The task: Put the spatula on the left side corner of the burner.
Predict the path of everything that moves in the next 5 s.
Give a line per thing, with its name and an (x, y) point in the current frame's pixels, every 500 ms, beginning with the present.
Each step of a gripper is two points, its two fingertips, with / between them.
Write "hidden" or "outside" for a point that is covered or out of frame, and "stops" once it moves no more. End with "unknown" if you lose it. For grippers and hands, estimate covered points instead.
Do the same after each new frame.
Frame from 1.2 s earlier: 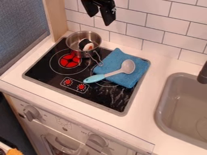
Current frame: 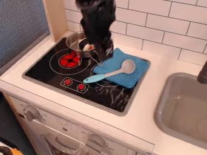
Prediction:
grey ladle with light blue handle: (112, 72) (112, 72) (112, 72) (111, 73) (112, 74) (114, 68) (105, 56) (69, 47) (38, 52) (33, 60) (35, 65)
black robot gripper: (92, 49)/(104, 61) (95, 60)/(105, 72) (96, 72)/(106, 85) (94, 75)/(101, 89) (97, 80)/(100, 87) (99, 74)/(102, 81) (90, 64)/(93, 72) (55, 58)/(59, 65) (24, 65)/(30, 70) (19, 72)/(27, 77) (20, 75)/(30, 79)

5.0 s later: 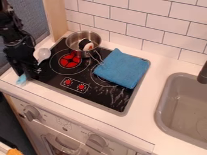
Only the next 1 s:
black robot gripper: (20, 75)/(30, 79) (18, 73)/(32, 80) (26, 61)/(42, 69)

